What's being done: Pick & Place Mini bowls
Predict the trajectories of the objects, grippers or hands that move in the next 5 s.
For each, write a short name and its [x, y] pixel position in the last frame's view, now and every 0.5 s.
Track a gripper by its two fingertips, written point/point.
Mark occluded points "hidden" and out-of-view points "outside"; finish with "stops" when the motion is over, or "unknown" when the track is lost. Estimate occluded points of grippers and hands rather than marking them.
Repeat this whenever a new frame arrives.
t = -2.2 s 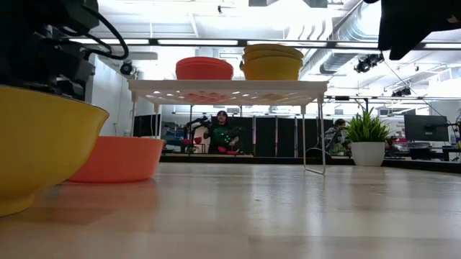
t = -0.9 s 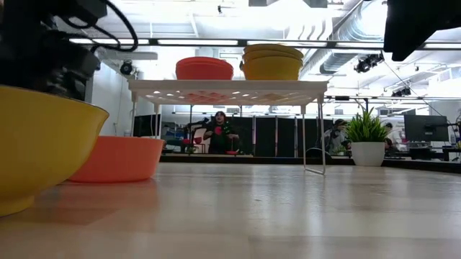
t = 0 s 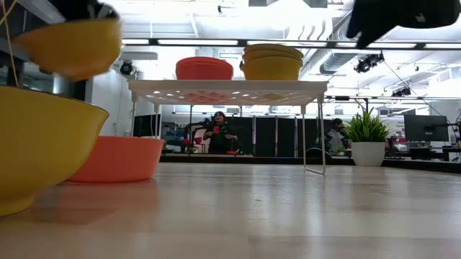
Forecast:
small yellow bowl: [71, 47] [148, 9] [190, 2] [209, 1] [215, 1] [218, 0] [222, 0] [226, 0] stops
robot's left gripper: [102, 46]/[102, 46] outside outside outside outside outside outside outside stops
robot's right gripper: [353, 39]/[360, 48] outside/[301, 8] outside outside outside outside outside outside outside stops

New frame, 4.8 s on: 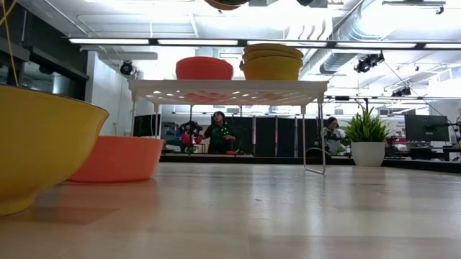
small yellow bowl: [225, 0] [228, 0] [246, 0] [282, 0] [290, 2] [273, 15] [271, 32] [273, 38] [273, 43] [270, 50] [269, 51]
robot's right gripper: outside outside outside [297, 15]/[298, 16] [301, 9]/[302, 10] [287, 32]/[288, 33] [287, 44]/[288, 45] [290, 49]/[291, 50] [289, 52]/[291, 52] [285, 62]/[287, 62] [284, 61]/[287, 62]

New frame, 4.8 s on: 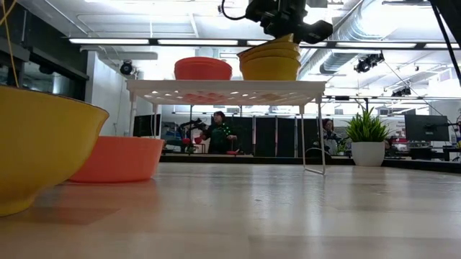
robot's left gripper: outside outside outside outside outside outside outside outside outside [62, 9]/outside [8, 28]/outside
robot's right gripper: [284, 62]/[287, 62] [283, 57]/[289, 60] [283, 43]/[293, 48] [292, 19]/[297, 22] [295, 16]/[295, 16] [281, 33]/[281, 33] [283, 46]/[283, 46] [274, 41]/[274, 41] outside/[278, 0] [325, 8]/[325, 8] [340, 10]/[340, 10]

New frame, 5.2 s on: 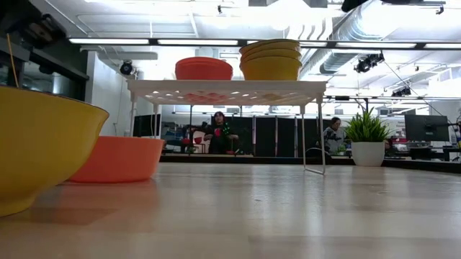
robot's right gripper: [343, 11]/[343, 11] [344, 12]/[344, 12] [346, 10]/[346, 10] [347, 7]/[347, 7] [347, 4]/[347, 4] [350, 2]/[350, 2] [351, 1]/[351, 1] [350, 3]/[350, 3] [350, 3]/[350, 3] [350, 3]/[350, 3] [367, 9]/[367, 9]

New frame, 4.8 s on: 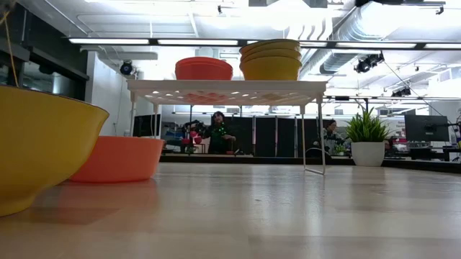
small coral bowl: hidden hidden hidden [186, 11] [196, 37] [200, 49] [200, 63] [200, 67] stops
yellow bowl with dark rim: [14, 147] [20, 147] [25, 147] [29, 147] stops
robot's left gripper: outside outside outside [185, 22]/[185, 22] [195, 49]/[195, 49] [191, 55]/[191, 55] [194, 60]/[194, 59] [189, 58]/[191, 54] [194, 30]/[194, 28] [201, 43]/[195, 43] [203, 52]/[197, 50]
robot's right gripper: [355, 5]/[355, 5] [380, 6]/[380, 6] [401, 11]/[401, 11] [401, 10]/[401, 10] [400, 11]/[400, 11] [400, 11]/[400, 11] [402, 11]/[402, 11] [403, 12]/[403, 12] [399, 12]/[399, 12] [395, 12]/[395, 12] [394, 12]/[394, 12]

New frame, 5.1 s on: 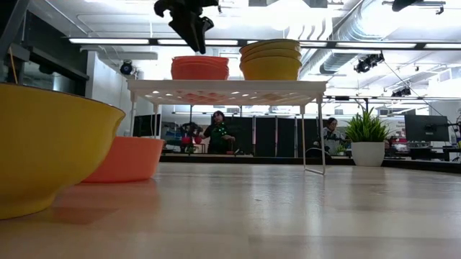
small coral bowl: [200, 68] [197, 68] [193, 69] [191, 68] [194, 58] [191, 52] [188, 51] [192, 60] [192, 68] [189, 67] [185, 65]
stack of coral bowls: [200, 70] [197, 71] [193, 71] [191, 71] [192, 70] [192, 70] [192, 70] [192, 70] [192, 70] [188, 70] [185, 70]
robot's left gripper: [203, 51]/[197, 50] [208, 64]/[202, 62] [205, 64]/[203, 64] [205, 62]/[205, 62] [207, 56]/[207, 55] [196, 44]/[196, 44] [199, 52]/[199, 52] [202, 62]/[202, 62] [205, 63]/[202, 61] [204, 65]/[199, 62] [195, 64]/[195, 64]
robot's right gripper: [394, 12]/[394, 12] [393, 12]/[393, 12] [394, 13]/[394, 13] [396, 15]/[396, 15] [395, 15]/[395, 15] [394, 15]/[394, 15] [393, 15]/[393, 15] [393, 15]/[393, 15] [394, 15]/[394, 15] [392, 16]/[392, 16] [388, 21]/[388, 21]

